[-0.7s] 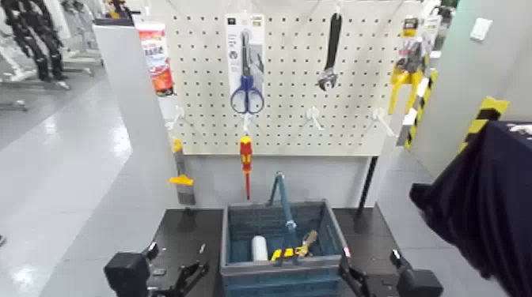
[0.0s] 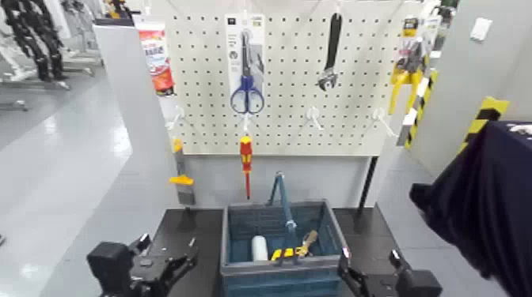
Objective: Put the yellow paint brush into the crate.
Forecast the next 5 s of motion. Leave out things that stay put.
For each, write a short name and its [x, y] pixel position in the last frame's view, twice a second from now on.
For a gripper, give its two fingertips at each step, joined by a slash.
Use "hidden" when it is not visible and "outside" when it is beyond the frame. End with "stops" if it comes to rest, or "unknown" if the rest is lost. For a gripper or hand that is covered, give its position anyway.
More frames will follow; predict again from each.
robot's left gripper: [150, 240]/[196, 244] [117, 219]/[161, 225] [111, 200]/[151, 209] [128, 183]/[163, 195] [139, 168]/[170, 182] [150, 157]/[179, 172] [165, 150]/[192, 165] [176, 150]/[198, 161] [187, 152]/[194, 156] stops
robot's right gripper: [344, 256]/[392, 256] [343, 256]/[391, 256] [341, 256]/[389, 256] [339, 254]/[387, 254] [337, 253]/[384, 252] stops

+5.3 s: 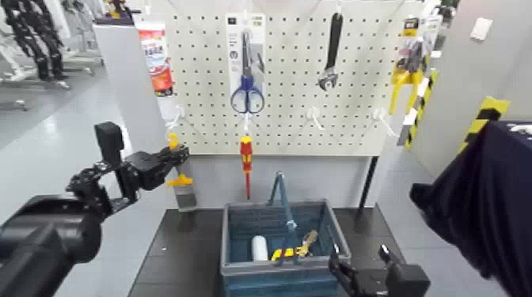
yellow paint brush: [180, 175] [182, 168] [192, 165] [206, 169] [228, 189] [250, 214] [255, 234] [255, 246] stops
robot's left gripper: [184, 149]/[186, 150] [186, 140]/[189, 141] [194, 137]/[196, 138] [205, 135]/[207, 136] [218, 156]/[220, 156] [247, 188]/[248, 188] [253, 206]/[256, 206] [243, 208]/[262, 207] [216, 190]/[250, 193] [191, 185]/[234, 190] [173, 220]/[221, 223]

